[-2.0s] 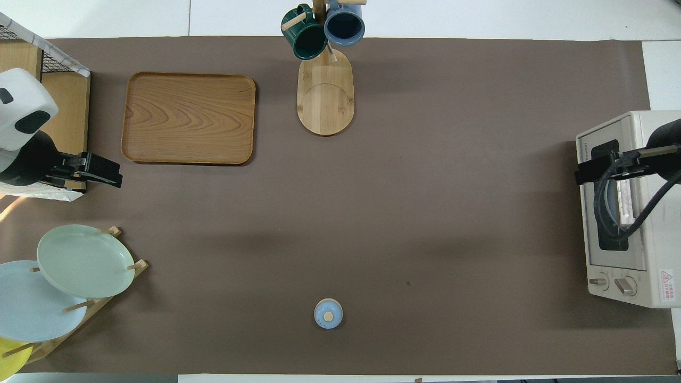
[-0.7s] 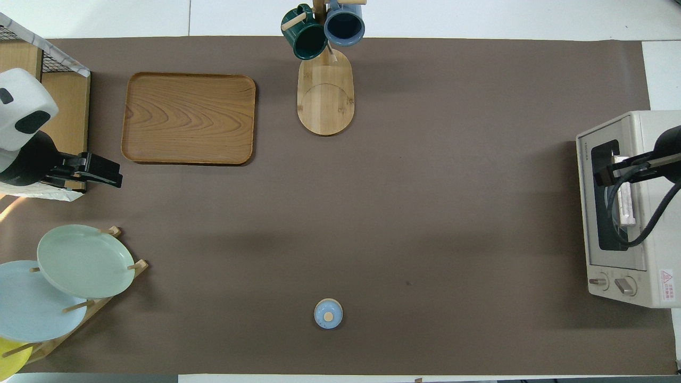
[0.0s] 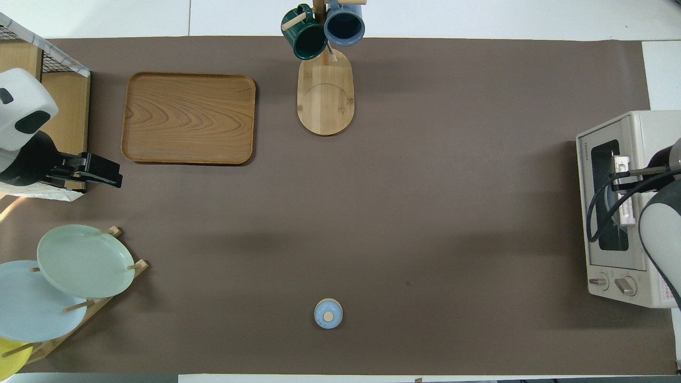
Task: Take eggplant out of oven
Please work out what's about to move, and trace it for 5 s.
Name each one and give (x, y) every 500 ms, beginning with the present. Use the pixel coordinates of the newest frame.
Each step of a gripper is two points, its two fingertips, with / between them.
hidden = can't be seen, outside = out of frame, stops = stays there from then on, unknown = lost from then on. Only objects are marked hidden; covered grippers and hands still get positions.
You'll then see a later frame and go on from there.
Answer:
toaster oven door: (611, 194) (611, 194) (611, 194) (605, 194) (574, 196) (553, 199) stops
robot's left gripper: (118, 182)/(65, 181) (118, 182)/(65, 181) (118, 178)/(64, 177) (102, 172)/(49, 174) (105, 172)/(51, 174) (108, 172)/(54, 173) (108, 172)/(54, 173) (110, 169)/(56, 169) (127, 173)/(76, 173) (137, 178)/(88, 178) (142, 181)/(94, 181)
robot's right gripper: (626, 189)/(625, 189) (629, 187)/(629, 187) (631, 188)/(630, 188) (617, 188)/(616, 188) (549, 190)/(549, 191) (514, 195)/(514, 195) (513, 196)/(513, 196) (510, 198)/(510, 198) (501, 201)/(500, 201) (551, 198)/(517, 200) (566, 200)/(538, 204)

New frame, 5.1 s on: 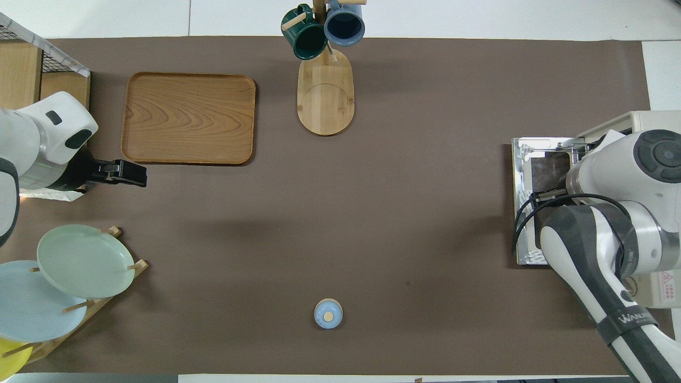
light blue plate: hidden hidden (608, 197) (600, 195) (587, 191) (485, 201) (375, 219) (337, 211) (332, 212) stops
dark purple eggplant: hidden hidden hidden hidden (584, 187) (488, 200) (386, 211) (353, 206) (333, 210) hidden (332, 210)
robot's left gripper: (143, 181)/(95, 181) (142, 183)/(107, 182) (127, 183)/(126, 183) (138, 183)/(117, 182) (147, 182)/(100, 181) (140, 182)/(114, 182) (147, 181)/(100, 180) (146, 176)/(99, 175) (147, 173)/(99, 172) (176, 177)/(131, 174) (276, 196)/(232, 197)
robot's right gripper: (565, 200)/(538, 205) (565, 202)/(539, 209) (570, 200)/(544, 208) (571, 204)/(548, 210) (552, 208)/(551, 208) (436, 220)/(435, 220) (333, 229)/(332, 229) (301, 220)/(300, 221) (302, 214)/(285, 216) (360, 195)/(360, 195) (466, 197)/(465, 197)

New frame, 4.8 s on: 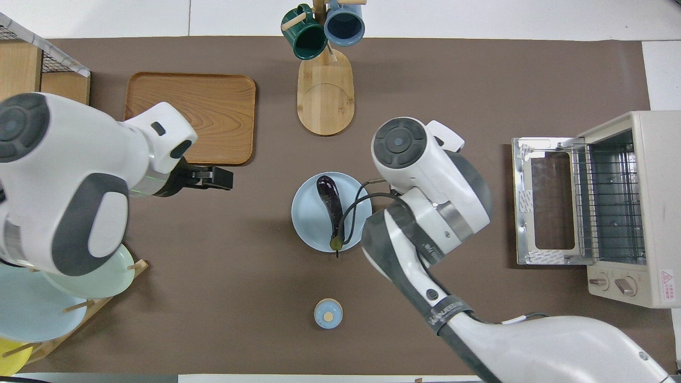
toaster oven door: (550, 200) (550, 200) (550, 200) (555, 199) (572, 196) (594, 195) (611, 194) stops
dark purple eggplant: (332, 210) (332, 210) (332, 210) (332, 210) (328, 205) (315, 190) (287, 166) (222, 131) (186, 113) stops
robot's left gripper: (227, 184)/(182, 184) (325, 207)/(284, 210) (347, 214)/(309, 219) (352, 217)/(316, 222) (346, 219)/(323, 223) (339, 218)/(329, 220) (295, 169)/(283, 172) (211, 138)/(199, 139) (196, 119)/(185, 120) (197, 118)/(186, 119) (205, 116)/(174, 119)
robot's right gripper: (428, 193)/(428, 193) (495, 200)/(494, 200) (507, 199)/(507, 199) (516, 198)/(515, 198) (565, 191)/(564, 192) (612, 189)/(611, 189) (621, 201)/(621, 202) (614, 181)/(592, 187) (636, 176)/(583, 188) (625, 174)/(571, 185) (631, 167)/(576, 177)

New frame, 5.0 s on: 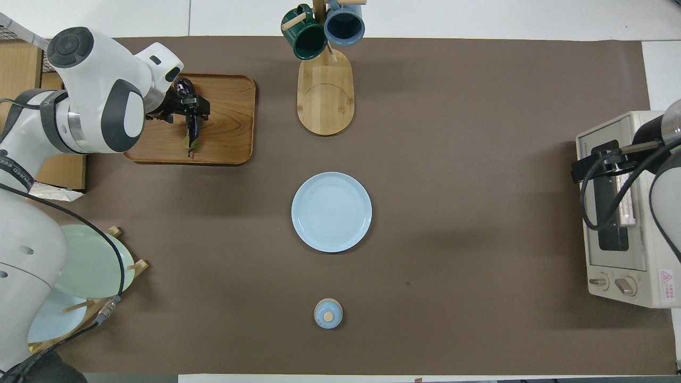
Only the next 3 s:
robot's left gripper: (205, 116)/(173, 119) (181, 108)/(141, 112) (126, 119)/(75, 124) (108, 170)/(52, 175) (100, 181)/(44, 187) stops
robot's right gripper: (631, 167)/(576, 177) (639, 170)/(584, 178) (651, 167)/(594, 175) stops

